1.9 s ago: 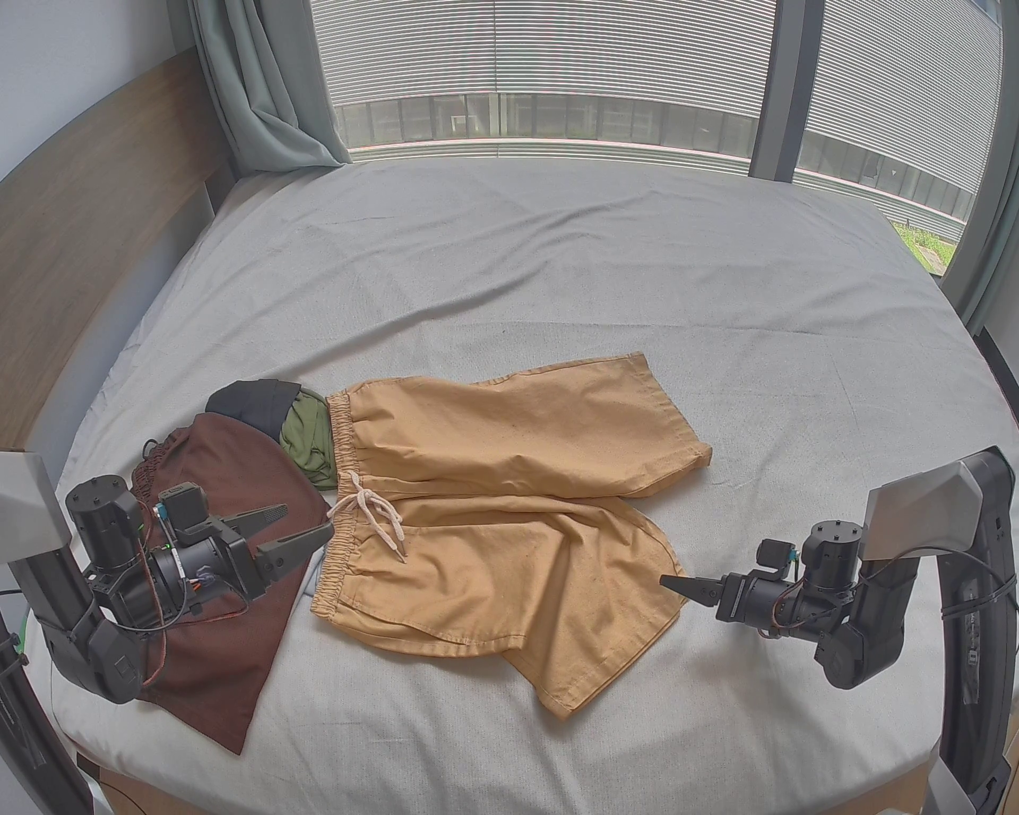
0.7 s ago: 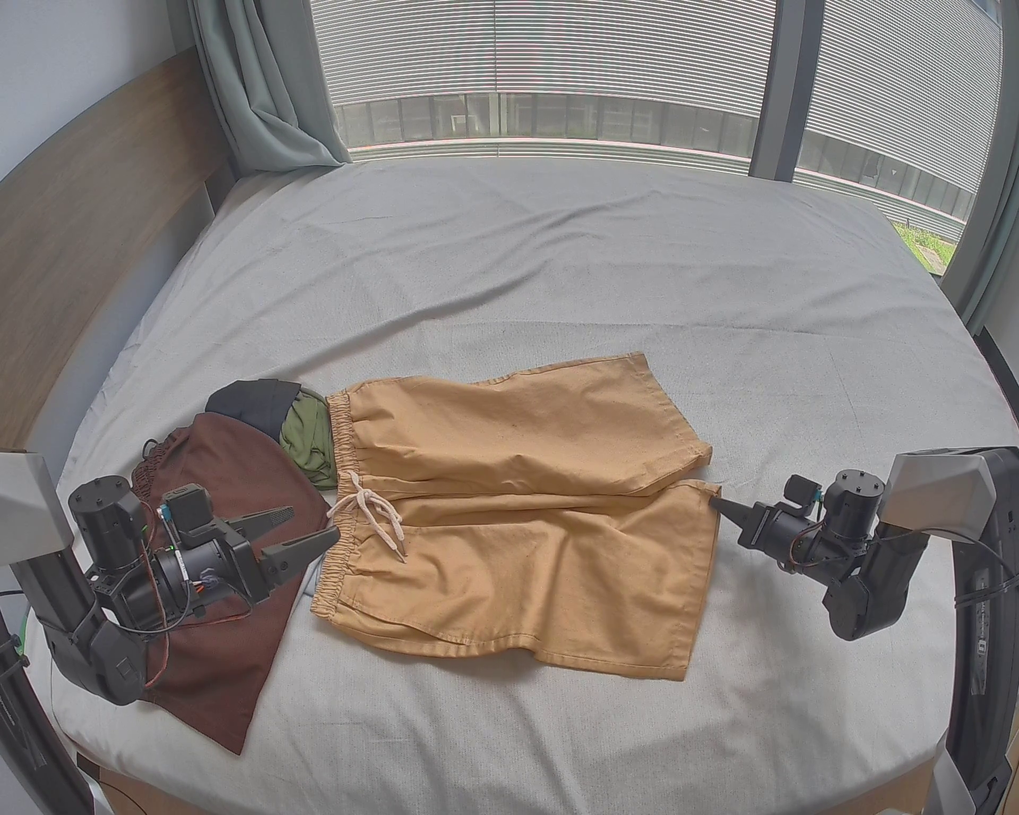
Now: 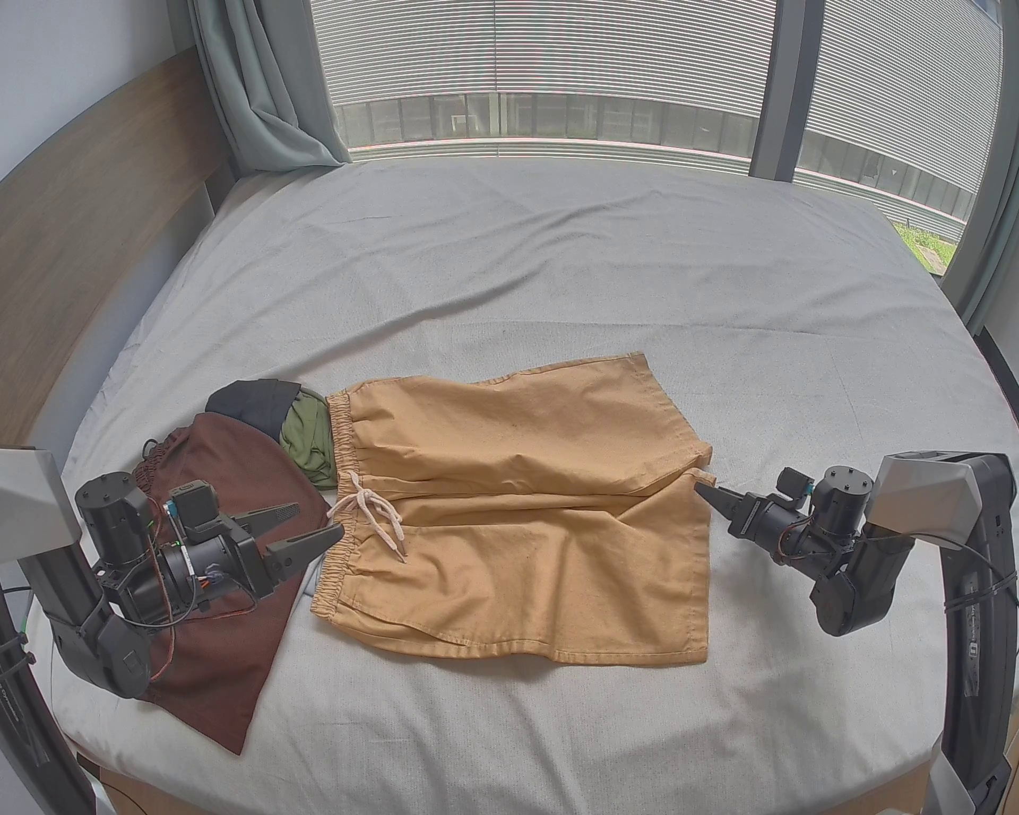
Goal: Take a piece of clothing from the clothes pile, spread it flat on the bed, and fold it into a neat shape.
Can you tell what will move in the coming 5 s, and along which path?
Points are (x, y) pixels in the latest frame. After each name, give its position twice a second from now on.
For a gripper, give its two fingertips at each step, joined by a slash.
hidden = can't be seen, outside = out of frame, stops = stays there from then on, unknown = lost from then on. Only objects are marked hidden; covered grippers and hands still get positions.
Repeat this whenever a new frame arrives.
robot's left gripper: (299, 510)/(341, 531) (299, 516)/(342, 539) (300, 538)/(341, 557) (292, 560)/(329, 574) (300, 587)/(337, 597) (307, 601)/(344, 605) (318, 610)/(356, 614) (335, 605)/(338, 605) stops
robot's right gripper: (698, 483)/(720, 488) (671, 529)/(710, 530) (657, 539)/(698, 531) (656, 538)/(698, 527) (656, 538)/(697, 527) (656, 538)/(697, 527) (655, 538)/(697, 527) (658, 559)/(700, 542) (679, 632)/(716, 608) (678, 652)/(715, 634) (661, 659)/(697, 641)

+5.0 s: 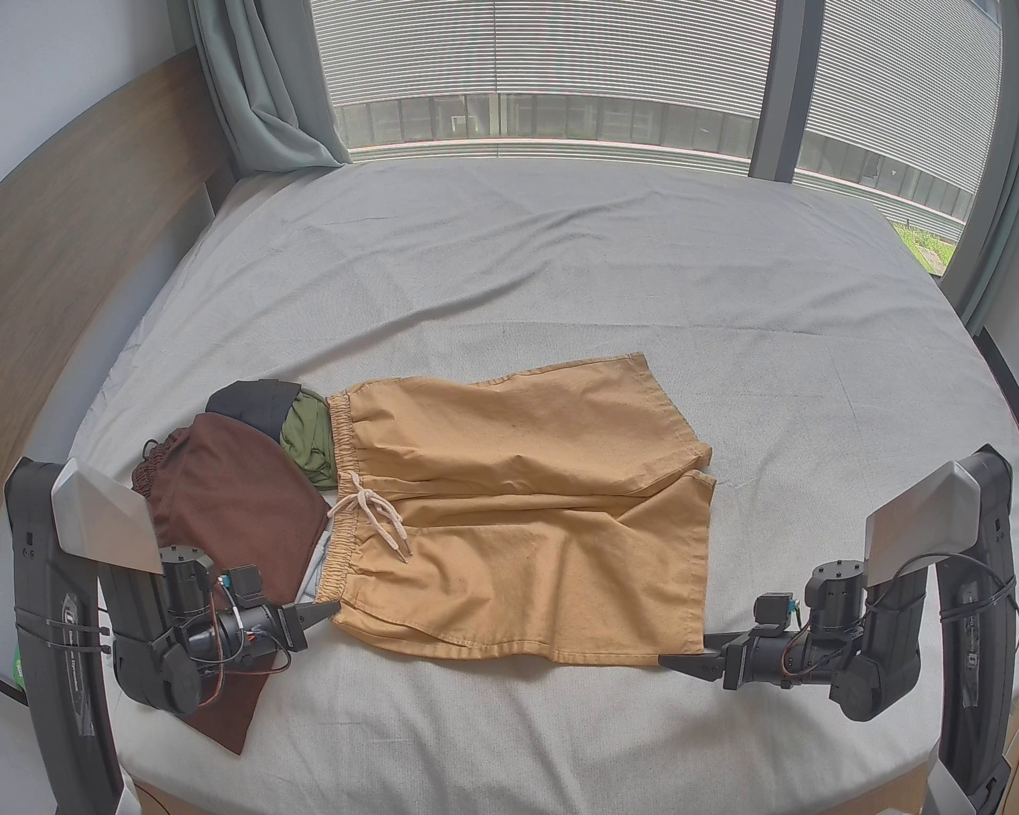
tan drawstring shorts: (519, 514) (522, 520) (525, 525) (527, 532) (525, 541) (522, 552) (518, 559) (515, 549) (510, 530) (506, 510) (509, 490)
robot's left gripper: (336, 606)/(340, 606) (335, 605)/(338, 605) (334, 627)/(336, 628) (323, 634)/(325, 634) (323, 647)/(325, 648) (316, 670)/(318, 672) (312, 690)/(313, 693) (312, 659)/(314, 661) (306, 609)/(307, 610) (295, 576)/(298, 576) (290, 548)/(293, 548)
robot's right gripper: (661, 659)/(697, 641) (681, 642)/(683, 642) (704, 653)/(706, 652) (714, 662)/(716, 661) (717, 671)/(719, 670) (719, 691)/(722, 689) (724, 688)/(726, 686) (730, 639)/(732, 637) (733, 579)/(734, 577) (729, 536)/(730, 535) (711, 441)/(713, 441)

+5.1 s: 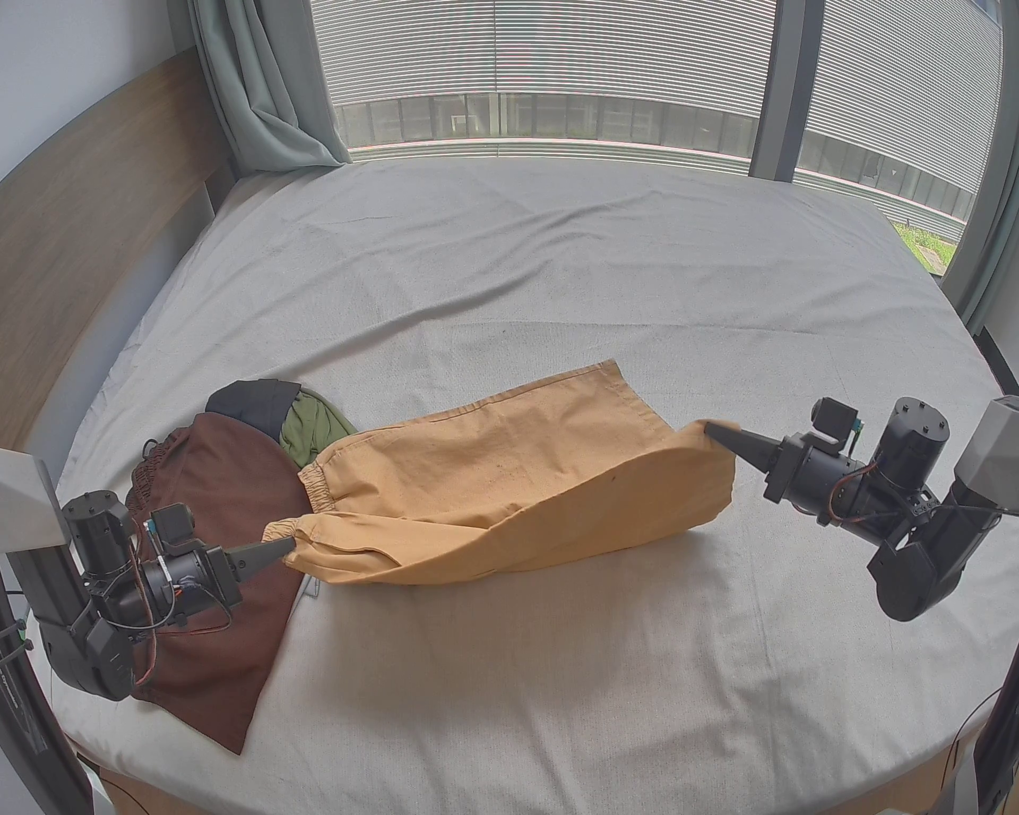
tan drawstring shorts: (509, 485) (508, 478) (508, 470) (505, 465) (495, 470) stops
robot's left gripper: (290, 544)/(292, 544) (290, 525)/(292, 525) (290, 509)/(293, 507) (294, 496)/(301, 491) (279, 500)/(313, 477) (287, 525)/(320, 502) (309, 549)/(344, 528) (319, 558)/(355, 537) (337, 543)/(367, 508) (347, 520)/(352, 514) (357, 526)/(361, 521)
robot's right gripper: (708, 424)/(710, 424) (684, 377)/(685, 377) (657, 328)/(659, 328) (642, 337)/(645, 338) (640, 339)/(668, 350) (648, 369)/(676, 375) (649, 389)/(678, 393) (647, 394)/(676, 397) (644, 403)/(673, 405) (645, 405)/(674, 406) (634, 434)/(664, 430)

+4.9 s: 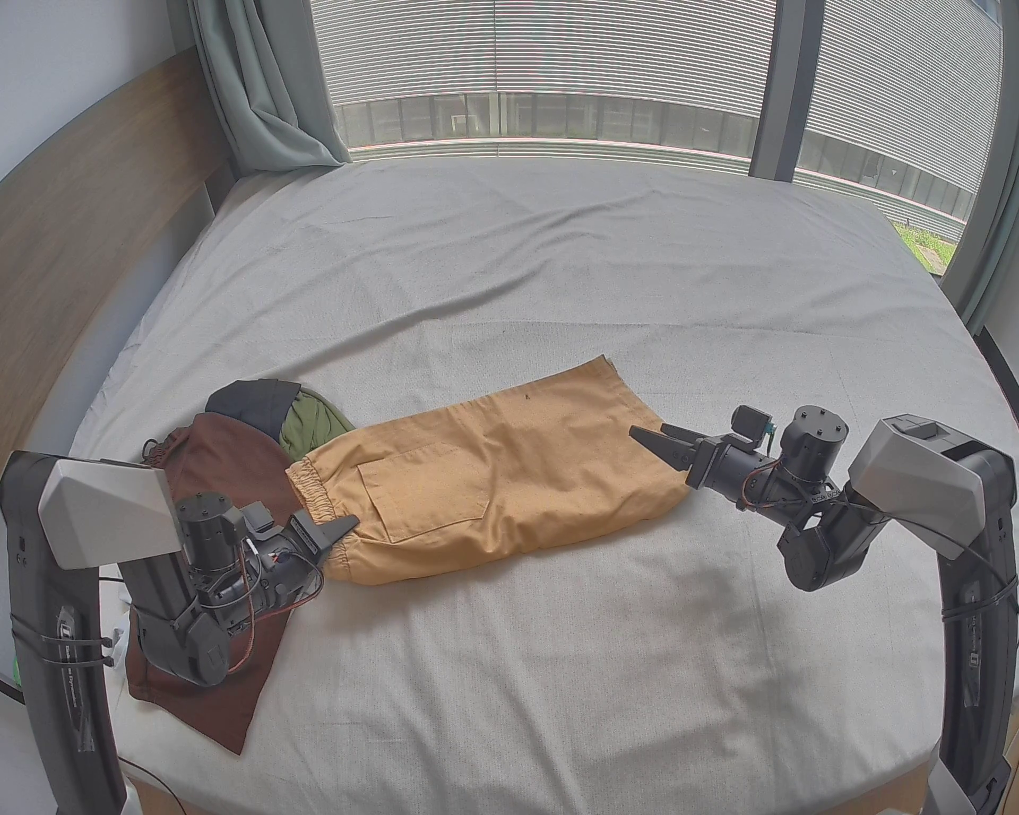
tan drawstring shorts: (495, 473) (487, 489) (465, 524) (443, 559) (460, 554) (478, 549) (495, 544) (513, 541) (522, 542) stops
robot's left gripper: (355, 527)/(358, 522) (355, 541)/(358, 537) (315, 567)/(319, 564) (268, 593)/(271, 591) (302, 568)/(306, 566) (366, 512)/(369, 510) (417, 502)/(421, 499) (479, 500)/(483, 498) (520, 510)/(525, 507) (522, 522)/(559, 500) (491, 528)/(532, 509)
robot's right gripper: (634, 428)/(664, 425) (642, 463)/(673, 458) (649, 485)/(680, 478) (641, 502)/(672, 493) (660, 497)/(691, 489) (675, 487)/(704, 480) (674, 488)/(703, 482) (673, 490)/(703, 483) (672, 491)/(702, 484) (671, 492)/(701, 486) (652, 520)/(683, 512)

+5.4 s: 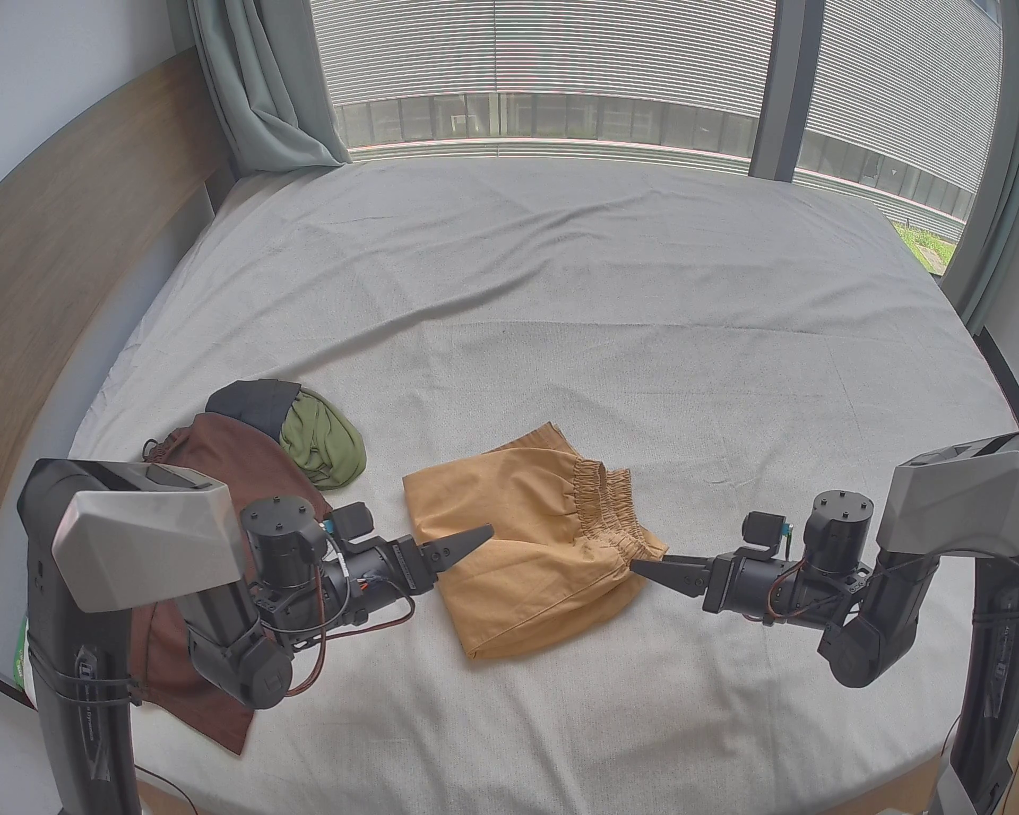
tan drawstring shorts: (527, 544) (527, 544) (527, 544) (527, 544) (526, 539) (526, 520) (546, 442) (565, 364) (582, 332) (598, 316) (596, 351)
robot's left gripper: (445, 544)/(491, 533) (390, 549)/(438, 548) (366, 534)/(412, 531) (362, 534)/(406, 531) (363, 536)/(407, 533) (365, 538)/(409, 535) stops
robot's right gripper: (634, 560)/(665, 555) (622, 578)/(656, 585) (603, 578)/(638, 592) (556, 556)/(589, 575) (552, 568)/(557, 572) (555, 520)/(559, 524) (570, 399)/(572, 404) (595, 319)/(597, 324) (606, 284)/(608, 289) (618, 275)/(621, 280) (616, 311)/(619, 315)

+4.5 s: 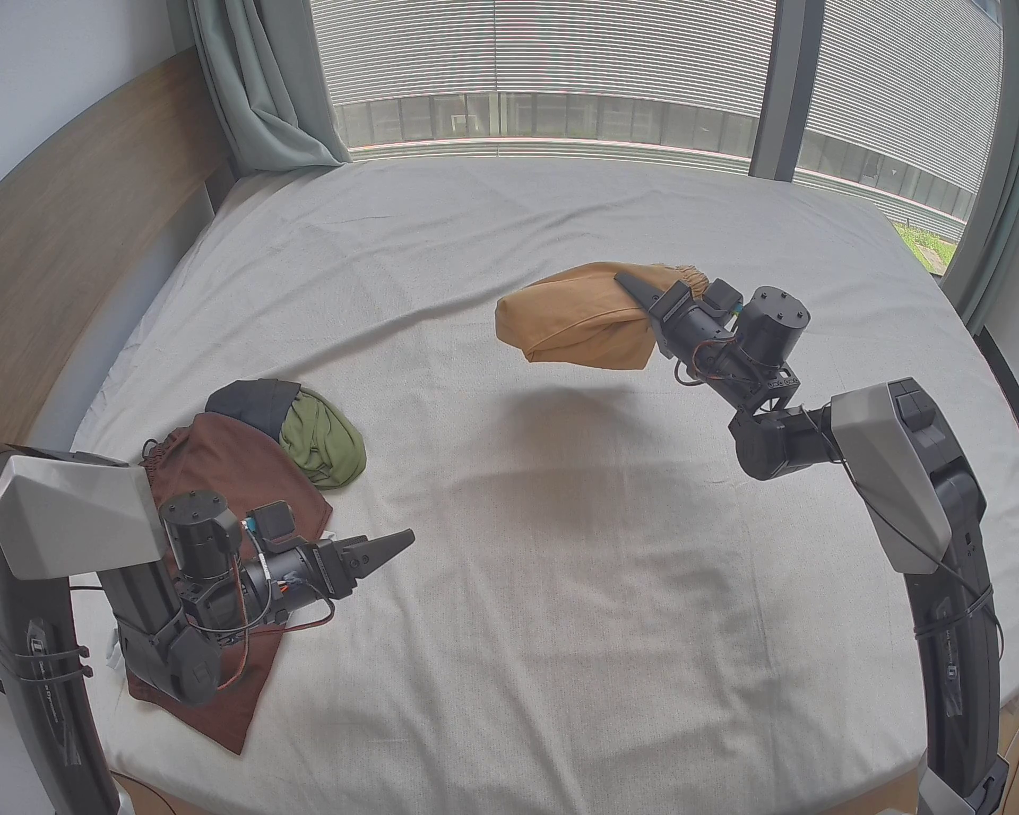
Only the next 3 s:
tan drawstring shorts: (599, 315) (596, 353) (588, 403) (583, 434) stops
robot's right gripper: (620, 274)/(622, 280) (614, 319)/(617, 323) (597, 432)/(601, 435) (588, 451)/(610, 469) (597, 504)/(633, 526) (602, 411)/(631, 443) (593, 350)/(619, 383)

